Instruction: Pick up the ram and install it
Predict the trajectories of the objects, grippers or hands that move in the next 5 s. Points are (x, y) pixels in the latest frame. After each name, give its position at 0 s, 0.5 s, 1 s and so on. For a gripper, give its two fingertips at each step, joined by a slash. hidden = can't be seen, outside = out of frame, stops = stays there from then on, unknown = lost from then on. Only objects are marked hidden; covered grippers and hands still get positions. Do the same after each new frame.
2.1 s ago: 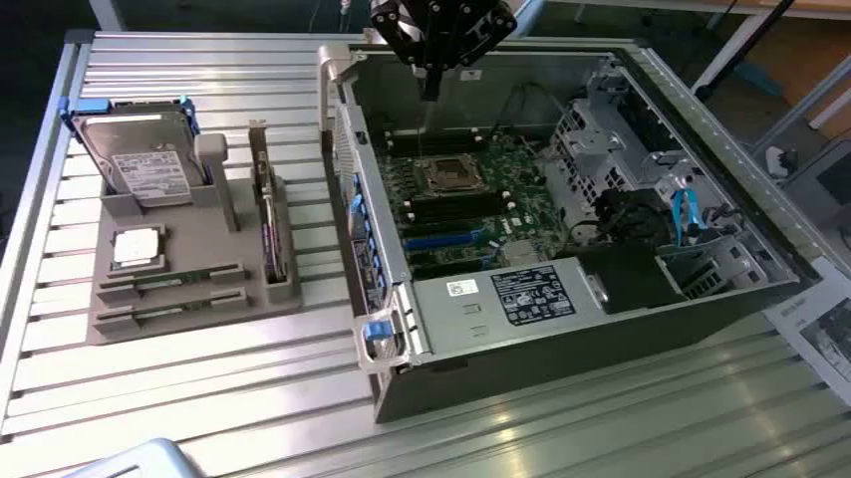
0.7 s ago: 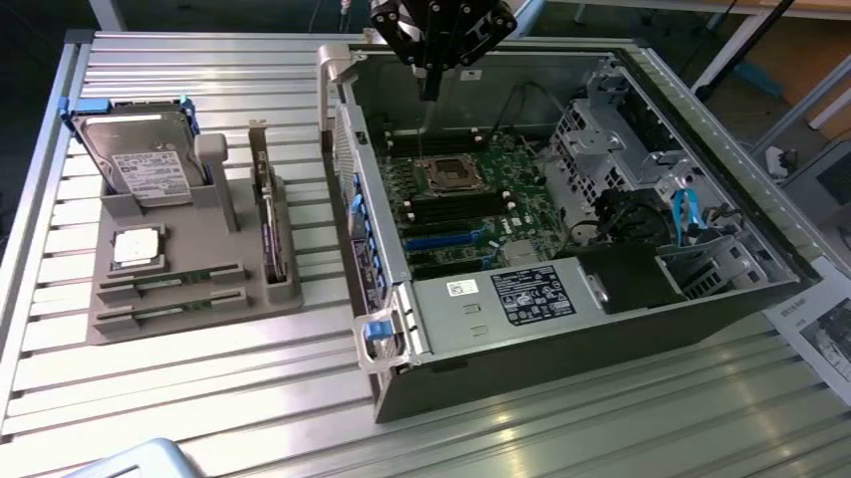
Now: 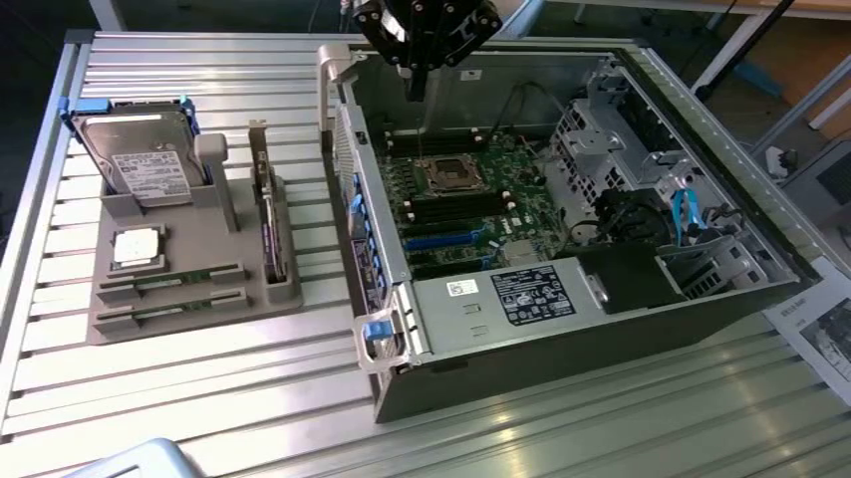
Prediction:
black robot gripper: (411, 100)/(419, 100) (393, 101)/(401, 101) (374, 101)/(382, 101) (354, 101)/(362, 101) (325, 103)/(334, 103) (297, 104)/(307, 104) (268, 105)/(277, 105) (230, 106)/(241, 106) (205, 107)/(216, 107) (188, 109)/(198, 109) (170, 111)/(181, 111)

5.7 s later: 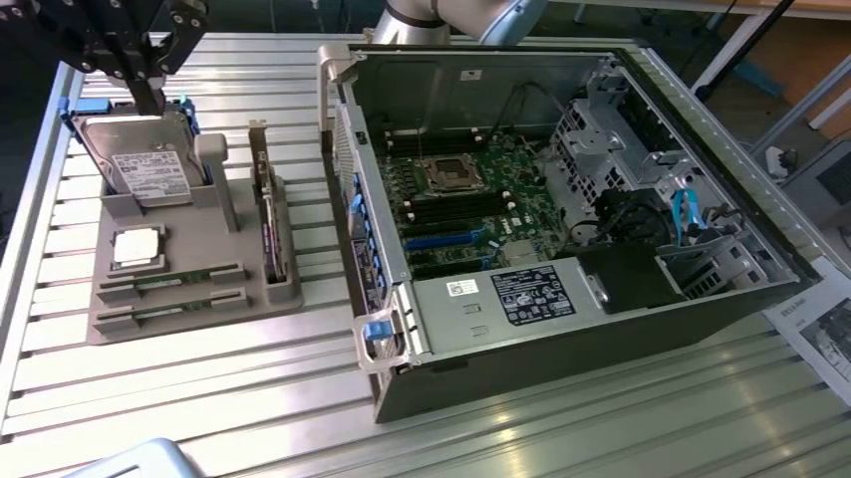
black robot gripper: (146, 113)/(157, 113) (145, 128)/(155, 128) (143, 144)/(154, 143) (142, 160)/(152, 159) stops

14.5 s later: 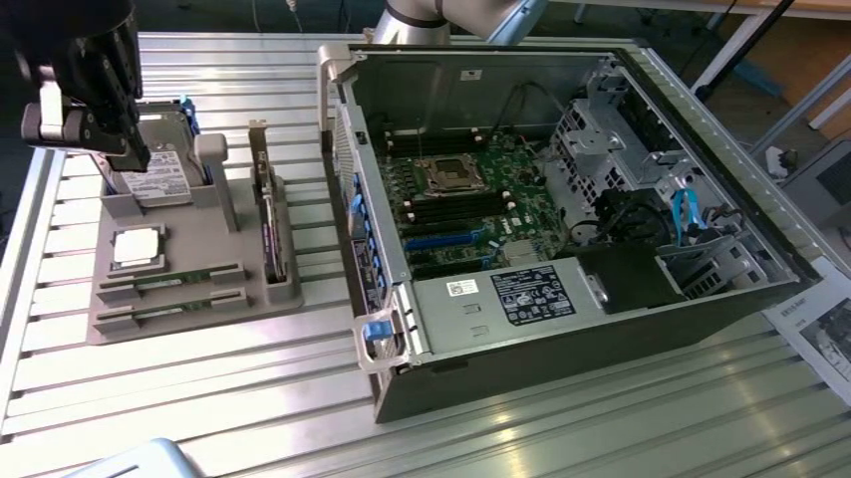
black robot gripper: (132, 170)/(134, 162) (132, 172)/(134, 164) (134, 176)/(136, 168) (137, 182)/(138, 174) (139, 189)/(140, 181) (140, 190)/(141, 182) (140, 190)/(141, 182) (141, 193)/(142, 185) (143, 198)/(144, 190) (147, 206)/(148, 198) (150, 213)/(151, 205)

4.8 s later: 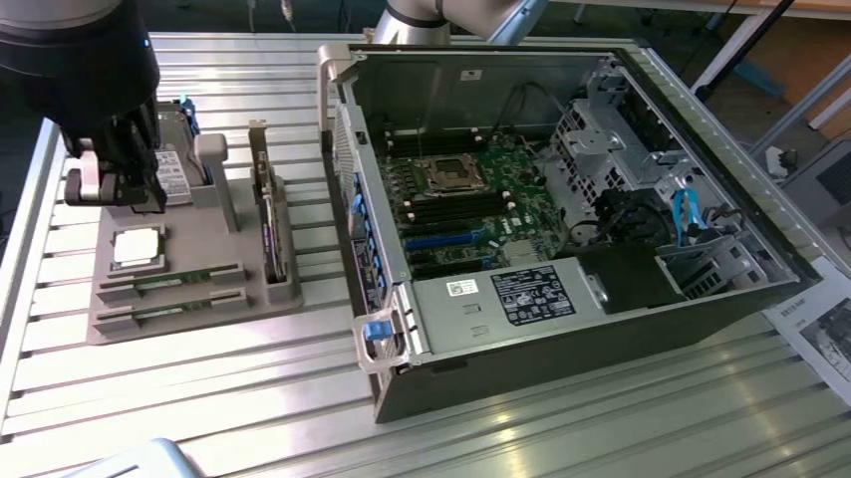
black robot gripper: (149, 211)/(150, 203) (151, 216)/(153, 208) (154, 221)/(155, 213) (157, 227)/(158, 219) (157, 229)/(158, 221) (158, 232)/(159, 224) (160, 236)/(161, 228) (162, 245)/(163, 237) (164, 251)/(165, 243) stops

